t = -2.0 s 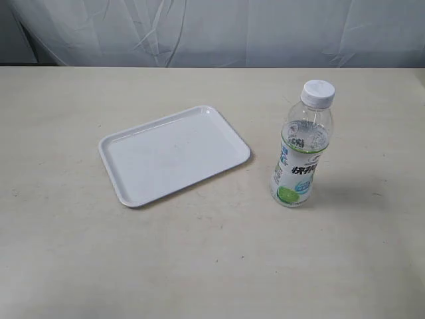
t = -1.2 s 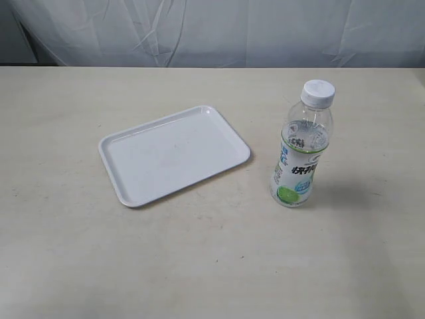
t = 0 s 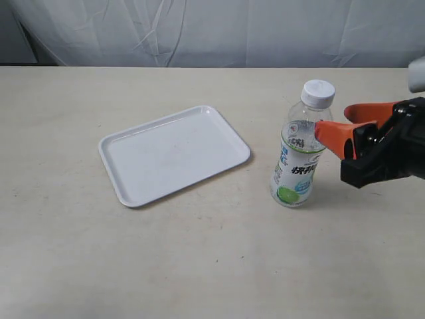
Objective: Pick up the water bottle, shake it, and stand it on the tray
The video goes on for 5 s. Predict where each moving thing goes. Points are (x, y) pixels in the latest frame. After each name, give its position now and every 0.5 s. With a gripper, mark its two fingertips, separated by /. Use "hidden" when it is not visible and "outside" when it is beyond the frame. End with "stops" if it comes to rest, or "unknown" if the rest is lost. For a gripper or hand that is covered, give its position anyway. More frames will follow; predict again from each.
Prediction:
clear water bottle with white cap: (302, 146) (302, 146) (302, 146) (292, 123) (266, 68) (235, 78) (189, 14) (181, 40) (185, 6) (202, 39) (218, 71)
black gripper with orange fingers: (316, 130)/(345, 112) (303, 137)/(338, 113) (281, 137)/(325, 110) (266, 116)/(305, 94) (247, 58)/(286, 40) (210, 82)/(251, 58) (166, 9)/(205, 6) (139, 43)/(186, 28) outside outside (197, 88)/(229, 74)

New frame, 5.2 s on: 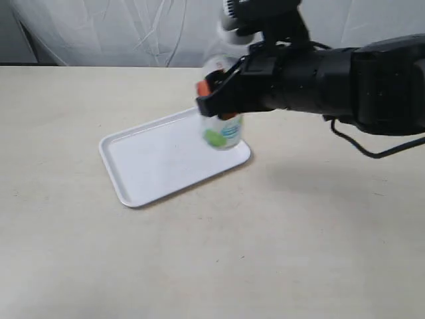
clear water bottle with white cap: (224, 84) (158, 104) (144, 109) (220, 89) (171, 76) (159, 112) stops
black gripper with orange fingers: (197, 88)/(229, 74) (127, 109)/(168, 88) (111, 118)/(154, 92) (188, 90)/(222, 77) (141, 74)/(171, 64) (131, 108)/(161, 95) (116, 69)/(150, 54) (204, 45)/(238, 34) (361, 31)/(392, 28) (371, 23)/(402, 20) outside

